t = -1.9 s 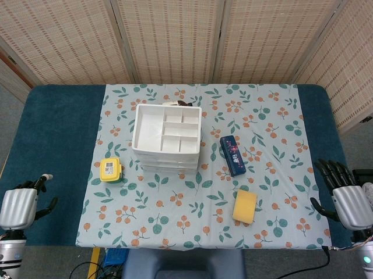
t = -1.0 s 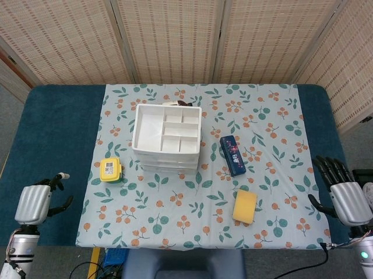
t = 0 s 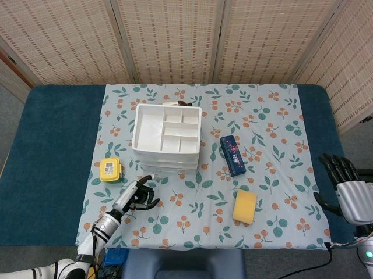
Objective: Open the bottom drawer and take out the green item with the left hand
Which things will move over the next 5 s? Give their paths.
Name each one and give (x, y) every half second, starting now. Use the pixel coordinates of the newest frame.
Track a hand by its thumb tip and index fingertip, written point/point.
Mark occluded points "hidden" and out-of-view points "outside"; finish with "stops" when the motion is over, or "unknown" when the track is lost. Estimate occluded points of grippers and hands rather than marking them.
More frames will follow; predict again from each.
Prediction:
left robot hand: (159, 199)/(150, 202) (171, 191)/(160, 197) (172, 184)/(162, 193) (172, 180)/(163, 191) (174, 180)/(164, 190) (175, 178)/(167, 189) (175, 176)/(167, 187) (175, 175)/(167, 187) (175, 177)/(166, 189) (175, 181)/(165, 192) (174, 187)/(162, 197)
right robot hand: (315, 193)/(320, 157) (318, 193)/(323, 158) (320, 194)/(326, 158) (321, 194)/(327, 158) (323, 195)/(330, 158) (325, 195)/(332, 159) (326, 196)/(333, 159) stops

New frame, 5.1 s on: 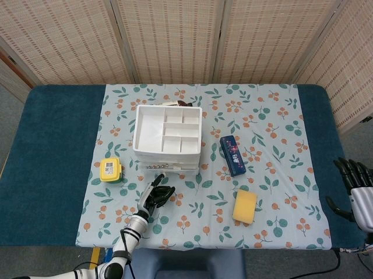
clear plastic drawer: (169, 159) (169, 159) (169, 159) (169, 159) (169, 160) (169, 169) (169, 175) (169, 178) (169, 180) stops
small green and black item: hidden hidden hidden hidden hidden (186, 162) (186, 167) (186, 170) (186, 173) stops
left robot hand: (174, 188)/(161, 198) (165, 196)/(154, 202) (159, 194)/(145, 198) (159, 190)/(145, 193) (161, 189)/(146, 192) (160, 194)/(145, 196) (160, 202)/(143, 204) (160, 206)/(142, 208) (159, 209)/(142, 210) (159, 211)/(143, 212) (154, 209)/(138, 207)

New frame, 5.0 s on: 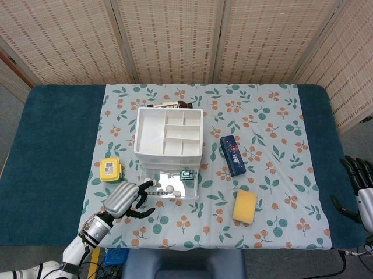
small green and black item: (187, 175) (187, 175) (187, 175) (187, 175) (187, 175) (187, 175) (187, 174) (188, 174) (187, 176) (182, 181) (176, 179)
left robot hand: (154, 209)/(138, 207) (160, 197)/(143, 196) (160, 195)/(146, 193) (163, 195)/(149, 192) (165, 192)/(151, 189) (166, 193)/(152, 190) (167, 195)/(155, 192) (168, 193)/(156, 189) (169, 192)/(157, 188) (167, 196)/(155, 191) (163, 199)/(152, 193)
right robot hand: (332, 196)/(342, 160) (334, 196)/(344, 160) (333, 196)/(343, 160) (336, 198)/(346, 161) (338, 198)/(349, 162) (340, 198)/(351, 162) (341, 199)/(352, 162) (343, 200)/(355, 163) stops

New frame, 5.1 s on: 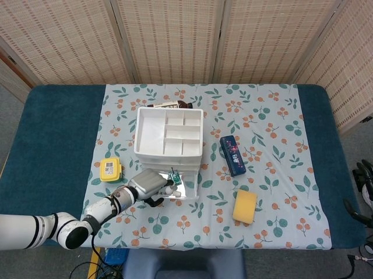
small green and black item: (175, 178) (175, 177) (175, 177) (175, 177) (175, 177) (175, 177) (175, 177) (174, 177) (173, 176) (169, 175) (153, 176)
left robot hand: (163, 199)/(152, 194) (165, 195)/(157, 189) (167, 187)/(168, 180) (168, 186)/(176, 178) (171, 185)/(181, 177) (172, 184)/(183, 177) (172, 182)/(184, 177) (171, 180)/(182, 177) (170, 179)/(181, 176) (166, 178)/(178, 175) (150, 180)/(162, 176)

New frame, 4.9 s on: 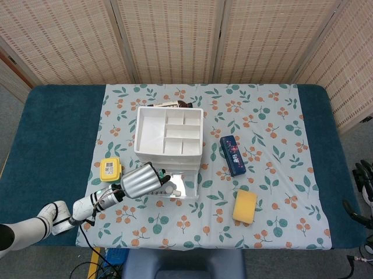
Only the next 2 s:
small green and black item: (160, 176) (125, 175) (115, 188) (117, 195) (119, 212)
left robot hand: (157, 180)/(169, 177) (122, 179)/(134, 173) (114, 193)/(124, 184) (115, 197)/(123, 184) (112, 193)/(121, 176)
right robot hand: (344, 201)/(356, 163) (339, 199)/(351, 162) stops

